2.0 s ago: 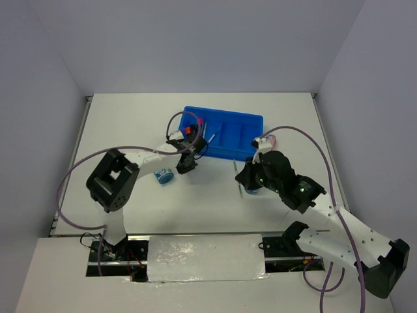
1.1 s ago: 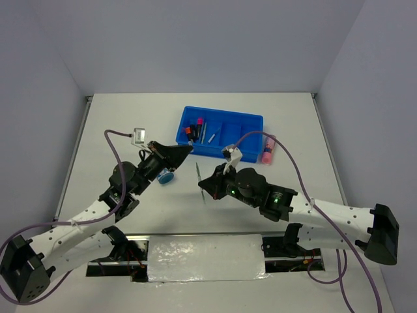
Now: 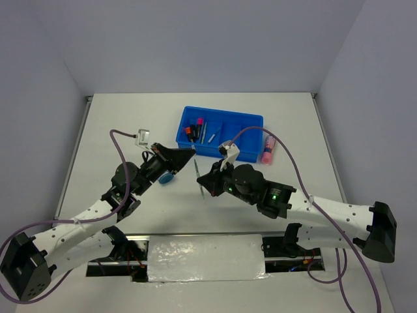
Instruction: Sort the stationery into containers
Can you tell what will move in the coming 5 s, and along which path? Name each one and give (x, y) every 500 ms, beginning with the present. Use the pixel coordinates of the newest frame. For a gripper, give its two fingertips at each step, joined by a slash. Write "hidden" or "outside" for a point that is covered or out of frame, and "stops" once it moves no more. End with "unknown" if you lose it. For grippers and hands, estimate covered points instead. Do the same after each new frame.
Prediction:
green pen: (199, 179) (199, 178) (199, 177) (199, 177) (198, 177) (197, 175) (196, 173) (198, 168) (197, 163) (196, 167) (194, 170)
robot's left gripper: (193, 149)/(194, 149) (193, 151)/(194, 152) (193, 151)/(193, 152) (191, 151)/(192, 152) (191, 151)/(192, 151) (192, 151)/(192, 151) (191, 150)/(192, 150) (193, 150)/(194, 150) (197, 156)/(198, 157) (198, 158)/(199, 160) (201, 163)/(201, 164)
robot's right gripper: (199, 178)/(199, 178) (199, 178)/(199, 178) (199, 176)/(199, 176) (198, 177)/(198, 177) (198, 178)/(198, 178) (198, 176)/(198, 176) (197, 170)/(197, 170) (197, 166)/(197, 166) (197, 162)/(197, 162) (194, 169)/(194, 169) (189, 174)/(194, 168)

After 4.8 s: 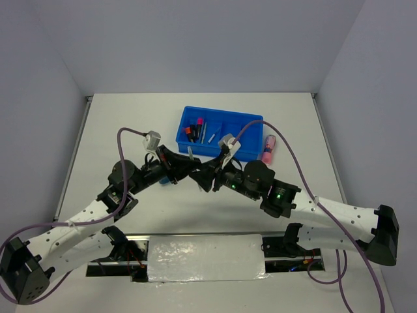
green pen: (195, 170) (194, 171) (196, 171) (196, 171) (194, 164) (189, 154) (193, 143) (205, 123) (209, 125) (206, 132) (205, 133)
robot's left gripper: (200, 161)/(200, 161) (199, 163)/(200, 165) (189, 143)/(199, 157) (192, 146)/(197, 150) (194, 143)/(195, 144) (190, 138)/(191, 138) (179, 132)/(199, 133) (132, 121)/(158, 114) (136, 155)/(161, 156) (136, 163)/(160, 158) (150, 173)/(171, 166)
robot's right gripper: (189, 173)/(196, 166) (189, 174)/(190, 172) (191, 173)/(192, 171) (191, 174)/(192, 172) (190, 164)/(191, 163) (183, 158)/(184, 157) (187, 149)/(188, 149) (208, 112)/(209, 112) (213, 126)/(215, 126) (206, 122)/(221, 125) (219, 131)/(239, 131)

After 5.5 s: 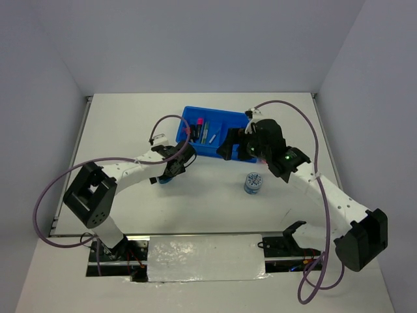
blue jar with patterned lid: (163, 173) hidden (186, 174) (191, 178) (194, 179) (202, 169) (222, 143) (229, 122) (229, 123) stops
robot's left gripper: (153, 177)/(173, 170) (155, 179)/(170, 173) (178, 176)/(192, 182) (188, 174)/(199, 187) (189, 176)/(200, 189) (186, 174)/(200, 189) (158, 165)/(181, 169) (146, 173)/(168, 181) (146, 173)/(167, 182) (147, 173)/(168, 183) (144, 172)/(166, 180)
robot's right gripper: (217, 151)/(236, 149) (218, 149)/(236, 147) (217, 150)/(233, 152) (194, 167)/(211, 169) (187, 173)/(203, 173) (187, 178)/(200, 176) (223, 124)/(239, 127) (224, 117)/(240, 118) (224, 119)/(239, 119) (224, 119)/(242, 119) (228, 112)/(250, 114)

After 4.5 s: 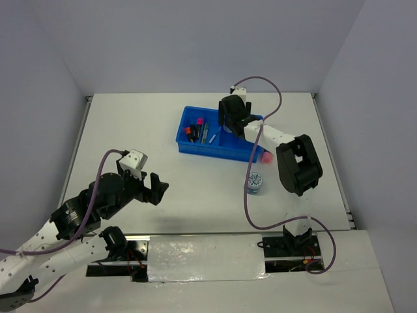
blue jar with patterned lid: (253, 183) (253, 183) (253, 183) (249, 181) (240, 173) (231, 166) (225, 135) (229, 135) (229, 139) stops
robot's left gripper: (147, 173)/(168, 183) (145, 172)/(166, 181) (132, 170)/(156, 173) (135, 171)/(159, 175) stops
robot's right gripper: (224, 119)/(241, 120) (227, 113)/(248, 115) (247, 160)/(269, 162) (244, 177)/(265, 178) (245, 181)/(261, 181) (227, 169)/(241, 166) (215, 130)/(230, 127) (224, 134)/(239, 132) (221, 129)/(240, 127) (266, 121)/(285, 128) (268, 142)/(280, 147)

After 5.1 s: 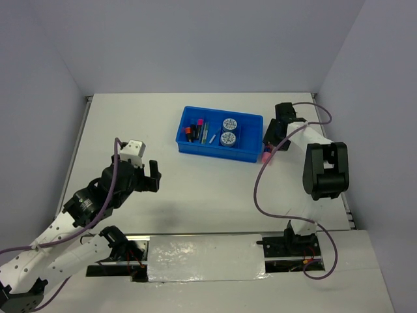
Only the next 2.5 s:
pink tube: (268, 149) (274, 151) (274, 133) (252, 129) (250, 138) (250, 139)
robot's left gripper: (137, 169)/(160, 174) (136, 169)/(159, 173) (136, 169)/(159, 173) (136, 169)/(160, 174) (136, 169)/(159, 174) (111, 168)/(136, 164)
robot's right gripper: (267, 144)/(278, 149) (269, 148)/(278, 152) (271, 125)/(281, 129) (247, 124)/(256, 127) (244, 122)/(261, 126) (256, 125)/(279, 127)

